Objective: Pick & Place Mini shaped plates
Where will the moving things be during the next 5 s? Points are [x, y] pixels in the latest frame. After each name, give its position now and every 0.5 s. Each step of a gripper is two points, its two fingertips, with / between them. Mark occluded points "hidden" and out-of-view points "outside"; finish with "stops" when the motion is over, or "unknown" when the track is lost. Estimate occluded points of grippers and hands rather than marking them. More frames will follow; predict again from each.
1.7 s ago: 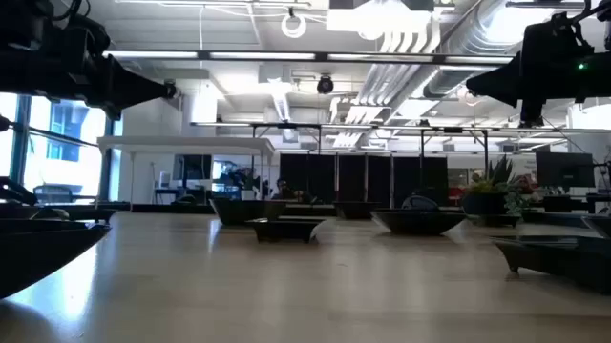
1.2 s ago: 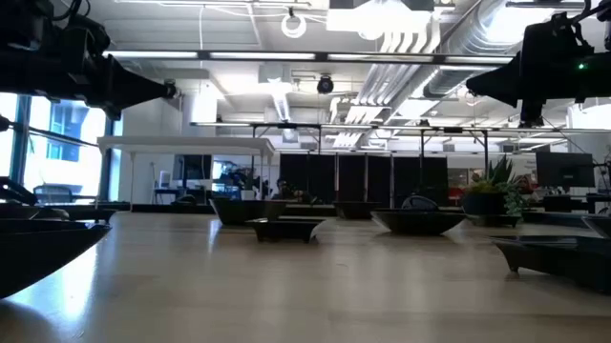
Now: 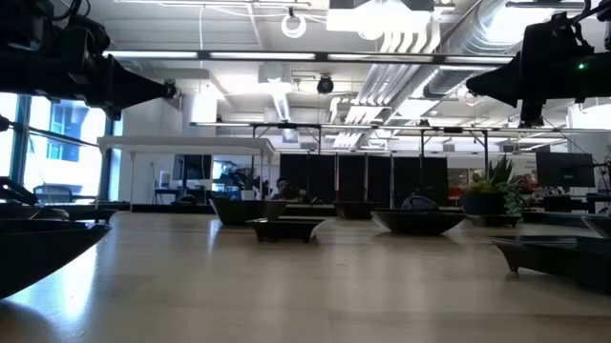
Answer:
robot's left gripper: [167, 97]/[167, 97] [167, 97]/[167, 97] [165, 98]/[165, 98] [174, 147]/[175, 145] [117, 180]/[120, 179] [101, 201]/[104, 204] [94, 214]/[96, 217] [106, 196]/[108, 199] [100, 198]/[106, 203] [103, 204]/[109, 208] [81, 214]/[86, 219]

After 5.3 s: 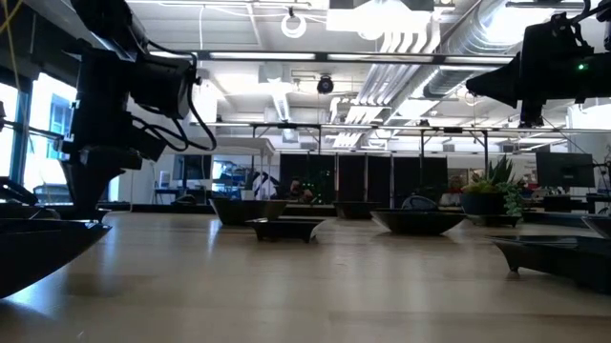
small black square dish: [84, 217] [94, 202] [187, 110] [238, 84] [237, 111] hidden hidden hidden hidden hidden hidden
robot's left gripper: [81, 216]/[83, 218] [99, 192]/[99, 192] [189, 101]/[189, 101] [241, 81]/[241, 81] [238, 116]/[238, 116] [238, 138]/[238, 138] [240, 137]/[239, 140] [253, 109]/[254, 110] [253, 106]/[253, 106] [240, 121]/[240, 121] [222, 172]/[230, 169]

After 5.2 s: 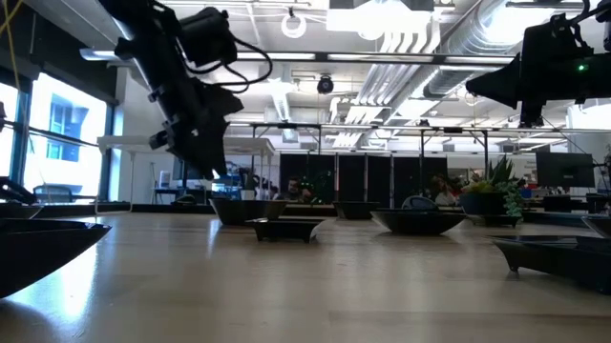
black hexagonal dish: [248, 212] [245, 210] [243, 208] [234, 145] [208, 97] [196, 116] [194, 132] [192, 135] stops
robot's left gripper: [213, 179]/[225, 176] [218, 207]/[228, 204] [224, 205]/[224, 205] [232, 115]/[232, 115] [192, 90]/[192, 90] [182, 109]/[182, 109] [186, 125]/[186, 125] [182, 127]/[184, 126] [176, 114]/[179, 113] [158, 129]/[158, 129] [162, 129]/[162, 129]

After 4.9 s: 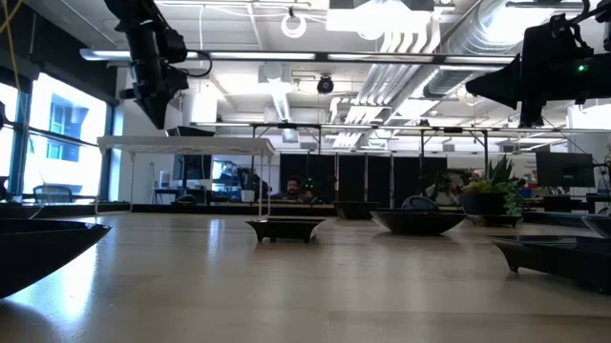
robot's left gripper: [160, 129]/[160, 129] [162, 129]/[162, 129] [169, 136]/[169, 136] [163, 110]/[163, 110] [205, 74]/[205, 74] [212, 90]/[212, 90] [219, 113]/[219, 113] [222, 125]/[222, 125] stops
robot's right gripper: [468, 86]/[468, 87] [468, 86]/[468, 87] [468, 86]/[468, 87] [468, 86]/[468, 87] [469, 76]/[469, 77] [463, 89]/[463, 89] [532, 164]/[532, 171] [597, 203]/[583, 211] [587, 212]/[565, 216] outside/[609, 232] [555, 174]/[555, 175]

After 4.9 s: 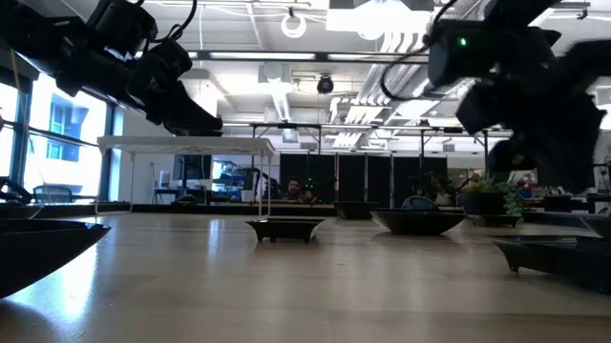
small black rounded dish: [609, 227] [609, 227] [608, 222] [595, 196] [528, 155] [292, 142] [258, 193] [265, 211] [262, 213] stops
robot's left gripper: [222, 125]/[222, 125] [222, 125]/[222, 125] [222, 126]/[222, 126] [222, 126]/[222, 126] [222, 125]/[222, 125] [222, 125]/[222, 125] [221, 129]/[221, 129] [220, 130]/[220, 130] [211, 156]/[211, 155] [224, 191]/[234, 186] [227, 206]/[237, 201]
robot's right gripper: [579, 194]/[579, 194] [569, 190]/[562, 194] [603, 225]/[590, 230] outside [522, 138]/[522, 139] [300, 138]/[300, 138] [287, 197]/[288, 198] [289, 197]/[293, 202] [324, 150]/[325, 150] [337, 118]/[337, 118] [335, 113]/[335, 113]

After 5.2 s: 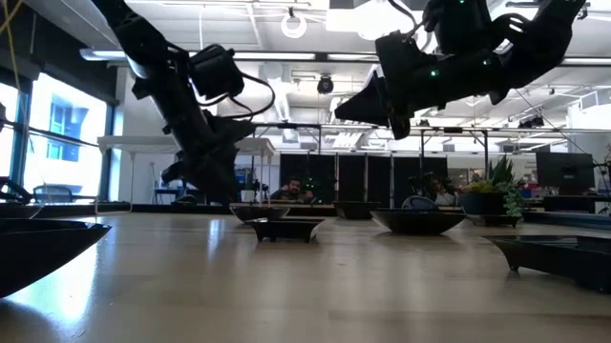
small black rounded dish: [260, 215] [260, 214] [257, 201] [236, 136] [193, 121] [151, 106] [140, 108] [138, 111] [143, 114] [146, 118] [147, 121]
robot's left gripper: [228, 205]/[237, 201] [235, 216]/[241, 213] [241, 209]/[242, 209] [219, 139]/[219, 139] [156, 96]/[156, 96] [129, 84]/[129, 84] [121, 101]/[121, 101] [121, 101]/[121, 101] [128, 104]/[128, 104] [125, 108]/[125, 108] [130, 111]/[130, 111]

